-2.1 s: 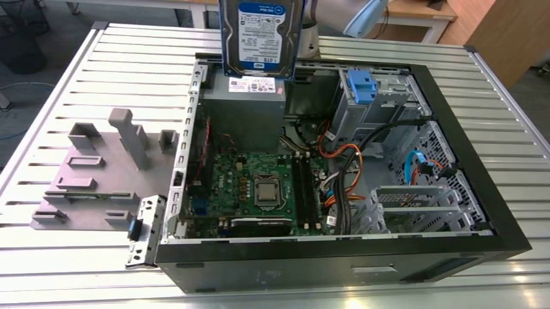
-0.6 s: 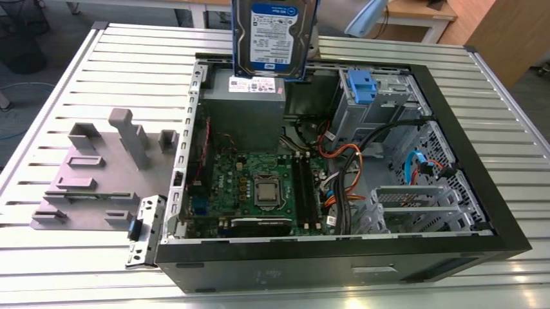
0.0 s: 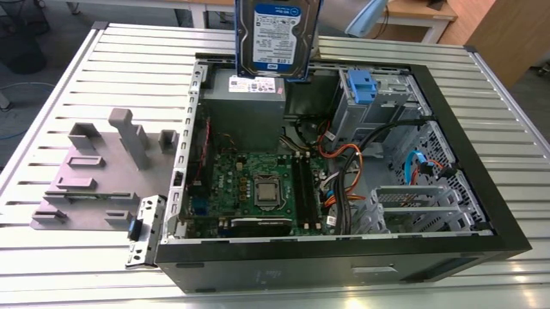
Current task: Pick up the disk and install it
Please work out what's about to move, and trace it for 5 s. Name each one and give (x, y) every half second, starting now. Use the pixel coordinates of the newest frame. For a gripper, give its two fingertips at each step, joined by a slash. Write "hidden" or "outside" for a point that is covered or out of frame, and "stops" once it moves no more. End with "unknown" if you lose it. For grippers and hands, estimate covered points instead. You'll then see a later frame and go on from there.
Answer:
hard drive in blue caddy: (277, 29) (278, 29) (279, 29) (280, 30) (286, 31) (293, 31) (299, 32) (302, 32) (303, 33) (304, 34) (304, 37)

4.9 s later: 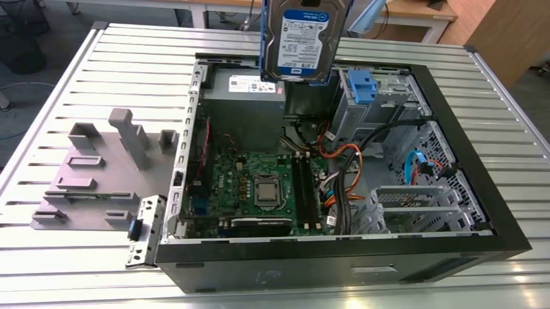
hard drive in blue caddy: (304, 36) (305, 40) (306, 45) (307, 51) (308, 58) (310, 65) (312, 73) (314, 80) (316, 88) (318, 97) (320, 106)
black two-finger gripper: (310, 6)/(309, 0) (311, 11)/(310, 3) (312, 15)/(312, 6) (314, 22)/(313, 12) (316, 28)/(315, 18) (318, 36)/(316, 26) (320, 44)/(318, 33) (322, 53)/(320, 41) (324, 61)/(322, 49) (326, 72)/(324, 59) (329, 82)/(327, 69)

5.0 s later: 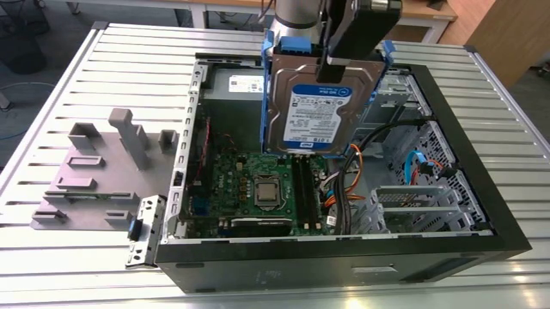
hard drive in blue caddy: (320, 106) (322, 116) (324, 125) (326, 134) (327, 142) (328, 147) (328, 147) (333, 147) (339, 147) (350, 147) (363, 148)
black two-finger gripper: (329, 82)/(327, 69) (332, 93)/(329, 79) (334, 103)/(331, 88) (336, 113)/(334, 97) (339, 122)/(335, 106) (340, 127)/(337, 111) (340, 127)/(337, 111) (345, 127)/(342, 111) (352, 128)/(349, 112) (366, 129)/(362, 112) (380, 129)/(375, 113)

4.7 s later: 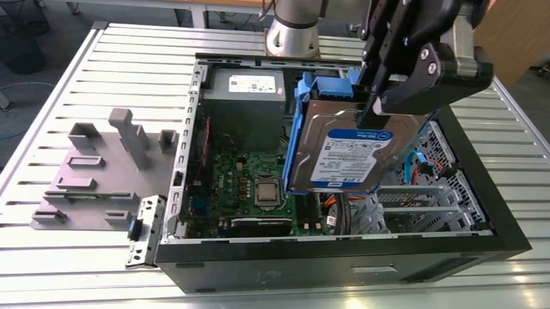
hard drive in blue caddy: (355, 148) (368, 148) (381, 149) (393, 149) (398, 149) (408, 149) (419, 149) (431, 150) (444, 151) (457, 153) (460, 157)
black two-finger gripper: (371, 129)/(367, 112) (387, 129)/(381, 113) (402, 130)/(396, 114) (416, 130)/(409, 114) (422, 130)/(415, 114) (432, 131)/(425, 115) (445, 132)/(437, 116) (458, 133)/(450, 117) (473, 135)/(464, 119) (488, 137)/(478, 122) (492, 140)/(481, 125)

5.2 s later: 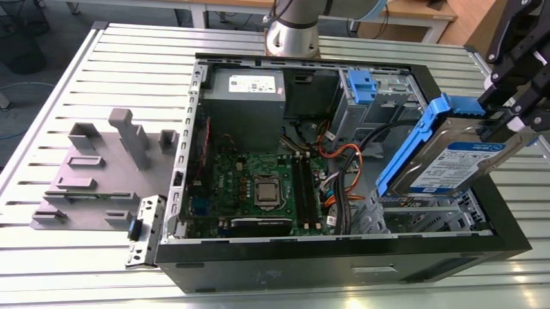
hard drive in blue caddy: (461, 158) (460, 161) (459, 164) (459, 165) (458, 166) (457, 167) (455, 170) (451, 173) (447, 176) (443, 180) (440, 182)
black two-finger gripper: (493, 142)/(483, 126) (493, 145)/(483, 129) (492, 148)/(482, 132) (492, 150)/(482, 134) (492, 151)/(482, 135) (490, 152)/(480, 137) (486, 155)/(476, 140) (481, 159)/(472, 143) (476, 164)/(467, 148) (471, 168)/(462, 153) (468, 171)/(458, 156)

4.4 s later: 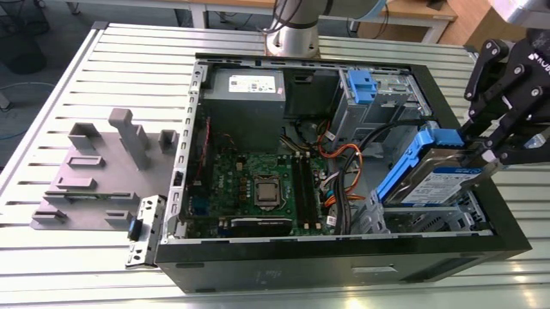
hard drive in blue caddy: (443, 179) (441, 182) (438, 184) (435, 186) (432, 189) (428, 192) (425, 194) (421, 198) (416, 201) (413, 204) (410, 206)
black two-finger gripper: (472, 167)/(462, 152) (469, 170)/(459, 155) (465, 173)/(456, 158) (462, 176)/(452, 161) (457, 179)/(448, 164) (452, 183)/(443, 168) (448, 186)/(439, 172) (442, 191)/(434, 177) (438, 194)/(430, 181) (434, 198)/(427, 184) (430, 201)/(423, 188)

